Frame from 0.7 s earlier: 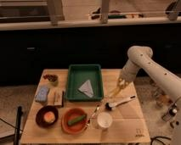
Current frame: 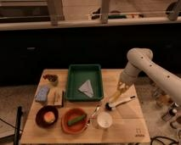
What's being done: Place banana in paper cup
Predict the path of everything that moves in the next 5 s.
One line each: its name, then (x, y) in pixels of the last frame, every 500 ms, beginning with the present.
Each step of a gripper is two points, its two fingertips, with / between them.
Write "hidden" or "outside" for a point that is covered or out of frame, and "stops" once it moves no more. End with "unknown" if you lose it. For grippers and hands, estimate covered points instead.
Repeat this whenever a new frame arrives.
yellow banana: (117, 95) (115, 98) (114, 100) (112, 103) (110, 105) (109, 108) (107, 110) (105, 113) (104, 115) (104, 117) (105, 120)
robot's right gripper: (121, 93)/(120, 92) (119, 97)/(118, 96) (117, 102)/(115, 101) (114, 107)/(112, 106) (111, 110)/(109, 109) (108, 110)/(105, 110) (107, 110)/(105, 109) (107, 110)/(105, 110) (107, 110)/(104, 110) (106, 111)/(104, 111) (108, 114)/(104, 113)

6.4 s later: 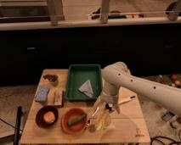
robot's right gripper: (117, 114)/(95, 111) (118, 113)/(96, 109) (118, 111)/(96, 107) stops

